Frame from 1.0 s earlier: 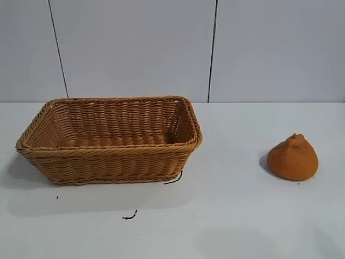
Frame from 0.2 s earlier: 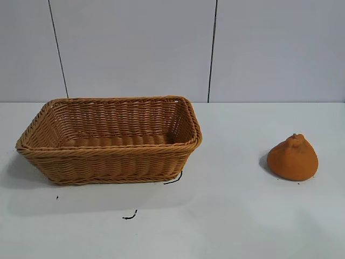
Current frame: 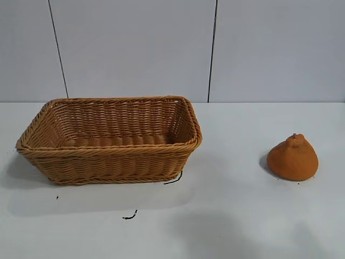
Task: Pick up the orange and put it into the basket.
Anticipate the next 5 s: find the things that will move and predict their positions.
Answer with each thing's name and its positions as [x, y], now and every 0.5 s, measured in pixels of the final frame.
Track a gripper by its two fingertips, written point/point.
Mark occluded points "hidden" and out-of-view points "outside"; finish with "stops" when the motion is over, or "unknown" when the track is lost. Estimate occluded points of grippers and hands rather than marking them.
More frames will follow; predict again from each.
orange with knobby top: [293, 159] [293, 159] [293, 159] [294, 135] [298, 81] [282, 35] [184, 36] [130, 112] [136, 137] stops
black robot gripper: outside [313, 81]/[344, 83] [281, 130]/[331, 132] [277, 134]/[320, 135] [288, 83]/[317, 78] [277, 40]/[297, 30] [180, 41]/[199, 32] [127, 114]/[144, 106] [112, 124]/[154, 117] [141, 65]/[185, 61] [217, 56]/[262, 54]

